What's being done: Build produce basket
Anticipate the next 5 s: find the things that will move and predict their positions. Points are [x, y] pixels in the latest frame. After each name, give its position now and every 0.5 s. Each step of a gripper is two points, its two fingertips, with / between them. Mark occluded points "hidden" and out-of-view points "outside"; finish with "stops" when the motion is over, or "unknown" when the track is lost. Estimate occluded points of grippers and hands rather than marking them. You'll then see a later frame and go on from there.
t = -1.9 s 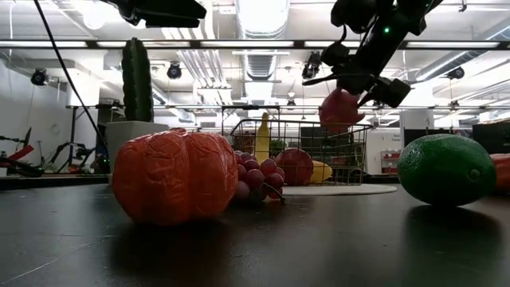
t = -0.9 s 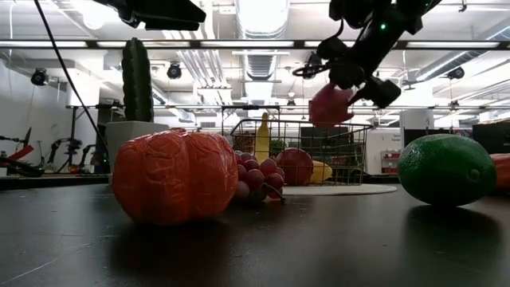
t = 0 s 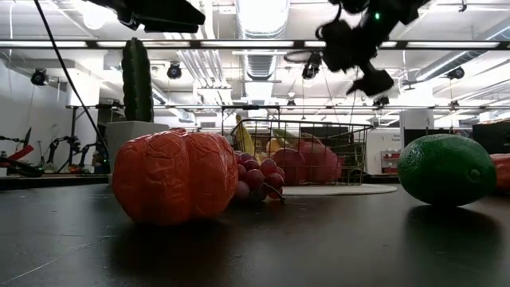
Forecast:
black grape bunch: hidden hidden hidden hidden hidden hidden hidden [238, 49] [273, 16] [268, 95] [263, 125]
left gripper: [205, 19]/[198, 30] [203, 25]/[194, 42] [185, 67]/[172, 81] [166, 109]/[150, 120] [131, 171]/[112, 167] [135, 174]/[120, 169] [175, 129]/[166, 133] [227, 5]/[222, 10] outside [262, 64]/[257, 67] [262, 87]/[254, 91]
right gripper: [331, 71]/[346, 95] [320, 47]/[328, 45] [318, 52]/[325, 53] [315, 57]/[321, 61] [313, 61]/[319, 66] [314, 61]/[320, 67] [316, 64]/[321, 69] [350, 37]/[353, 43] [367, 26]/[400, 49] [367, 27]/[402, 54] [367, 29]/[402, 56]

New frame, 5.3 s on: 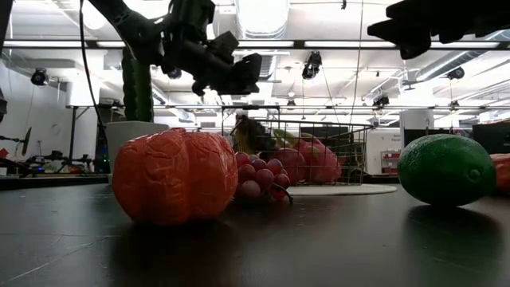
green avocado: [446, 170] [446, 170] [446, 170] [446, 170] [446, 170] [438, 170] [418, 140] [373, 115] [328, 91] [337, 102] [344, 135]
left gripper: [260, 89]/[245, 92] [268, 51]/[257, 60] [264, 9]/[251, 14] [255, 0]/[243, 1] [255, 0]/[243, 0] [256, 0]/[245, 0] [256, 0]/[245, 0] outside outside outside outside
right gripper: [367, 30]/[402, 58] [373, 33]/[408, 67] [377, 30]/[384, 73] [391, 95]/[452, 112] [399, 147]/[486, 163] [400, 159]/[476, 170] [392, 128]/[457, 134] [358, 107]/[401, 114] [325, 86]/[345, 93] [336, 99]/[353, 103] [336, 107]/[357, 109]

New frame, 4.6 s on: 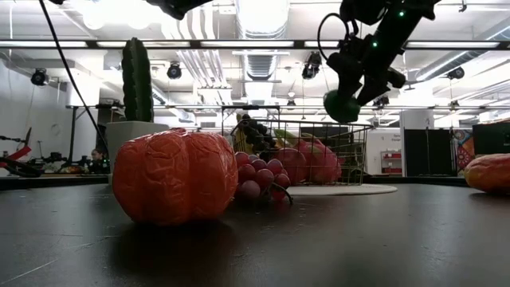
green avocado: [341, 106] [345, 143] stops
red grape bunch: [260, 178] [260, 178] [260, 178] [259, 178] [257, 178] [252, 178] [245, 179] [239, 172] [228, 138] [241, 93] [289, 100]
right gripper: [341, 104]/[358, 106] [335, 108]/[356, 110] [320, 71]/[332, 86] [321, 55]/[319, 78] [295, 116]/[290, 135] [271, 161]/[266, 176] [257, 176]/[254, 184] [253, 170]/[252, 177] [251, 130]/[251, 138] [263, 68]/[265, 76] [301, 73]/[305, 79]

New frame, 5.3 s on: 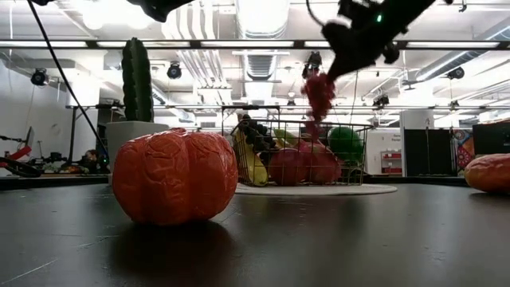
red grape bunch: [318, 104] [318, 132] [312, 147] stops
small orange pumpkin: [175, 177] [175, 177] [175, 177] [175, 177] [175, 177] [175, 177] [175, 177] [175, 177] [170, 176] [163, 171] [248, 86]
left gripper: outside outside outside outside [188, 0]/[174, 14] [120, 85]/[90, 74] [103, 149]/[76, 123] [131, 163]/[121, 148] [126, 174]/[117, 151] [117, 170]/[111, 146] [161, 42]/[153, 48]
right gripper: [324, 77]/[329, 81] [325, 93]/[334, 95] [316, 80]/[344, 82] [297, 62]/[318, 77] [260, 90]/[254, 107] [215, 103]/[211, 121] [196, 97]/[196, 123] [194, 97]/[198, 128] [199, 170]/[181, 199] [185, 159]/[173, 181] [259, 80]/[249, 88]

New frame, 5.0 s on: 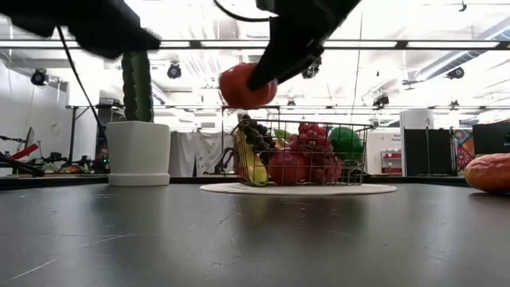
small orange pumpkin: [248, 86] [303, 110] hidden hidden hidden hidden hidden hidden hidden hidden hidden
left gripper: [161, 42]/[153, 48] outside outside [167, 0]/[160, 1] [137, 27]/[133, 43] outside outside outside outside outside outside
right gripper: [259, 80]/[249, 88] [296, 114]/[318, 106] [299, 109]/[319, 105] [302, 104]/[321, 104] [303, 65]/[310, 76] [293, 51]/[295, 71] [289, 60]/[292, 78] [290, 63]/[293, 81] [290, 63]/[293, 81] [289, 48]/[287, 65] outside

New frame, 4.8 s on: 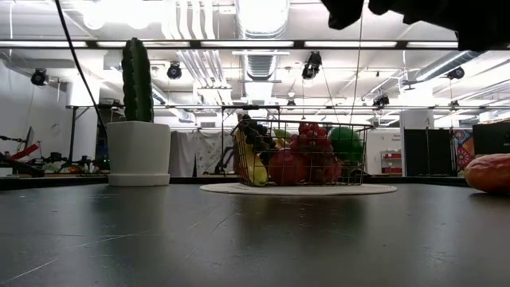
pink peach: hidden hidden hidden hidden [249, 0] [285, 99] [283, 129] [285, 134] [287, 134] stops
right gripper: outside outside outside outside outside [283, 90]/[301, 92] [278, 122]/[298, 121] [303, 106]/[323, 110] [337, 77]/[356, 89] [387, 69]/[406, 82] [481, 128]/[501, 122]

